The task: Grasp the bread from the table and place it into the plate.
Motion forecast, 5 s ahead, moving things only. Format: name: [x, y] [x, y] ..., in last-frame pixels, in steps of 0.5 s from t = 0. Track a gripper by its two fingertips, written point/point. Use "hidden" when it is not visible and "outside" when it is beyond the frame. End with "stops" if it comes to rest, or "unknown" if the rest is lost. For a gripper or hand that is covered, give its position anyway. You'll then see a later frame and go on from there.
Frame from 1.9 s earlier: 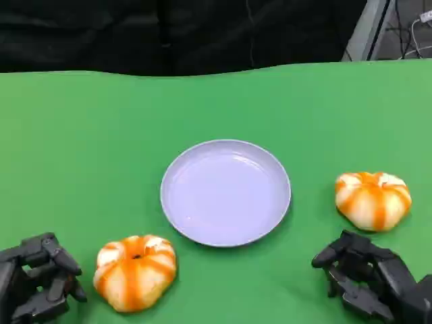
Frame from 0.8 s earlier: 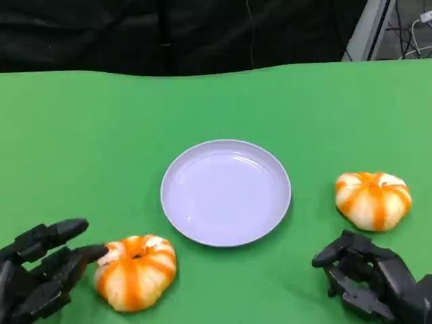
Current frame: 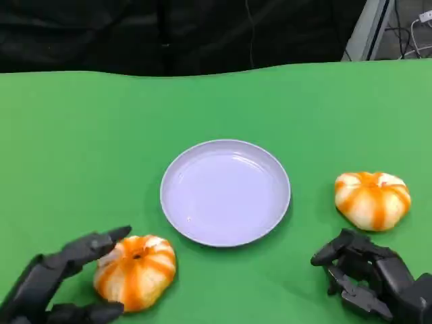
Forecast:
orange-striped bread bun: [135, 273] [138, 271] [141, 267] [141, 267] [140, 266] [135, 259] [122, 256] [114, 245] [125, 224] [157, 202] [193, 191]
left gripper: [123, 308]/[131, 229] [147, 317]/[156, 244] [154, 312]/[161, 244] [149, 307]/[162, 245] [137, 300]/[160, 246] [137, 285]/[152, 244] [128, 283]/[138, 242] [122, 274]/[130, 232] [133, 253]/[141, 212] [160, 231]/[170, 190] [194, 217]/[206, 179]
right gripper: [328, 267]/[312, 262] [328, 267]/[312, 261] [328, 266]/[312, 261] [328, 266]/[312, 261] [327, 265]/[311, 261] [327, 265]/[311, 260] [326, 263]/[311, 259] [325, 263]/[310, 258] [324, 263]/[308, 258] [322, 263]/[306, 257] [321, 263]/[304, 258]

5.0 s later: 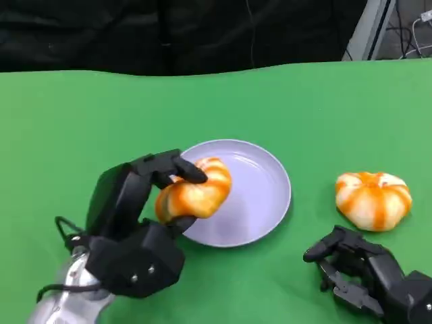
orange-striped bread bun: [193, 191] [213, 188] [217, 188] [216, 189] [215, 192] [214, 197] [216, 199] [218, 200] stops
left gripper: [194, 217]/[206, 179] [215, 216]/[229, 177] [223, 214]/[237, 182] [224, 215]/[237, 184] [222, 217]/[237, 188] [220, 221]/[237, 193] [222, 217]/[238, 185] [226, 206]/[239, 159] [209, 194]/[224, 137] [154, 200]/[171, 143] [105, 222]/[121, 165]
right gripper: [321, 263]/[304, 258] [315, 265]/[299, 260] [313, 265]/[297, 261] [313, 266]/[296, 261] stops

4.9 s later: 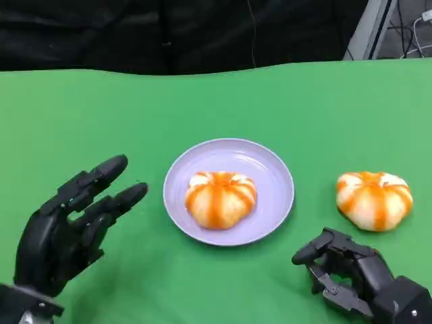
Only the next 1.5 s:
left gripper: [110, 217]/[126, 159] [84, 246]/[99, 188] [90, 242]/[89, 195] [87, 248]/[91, 198]

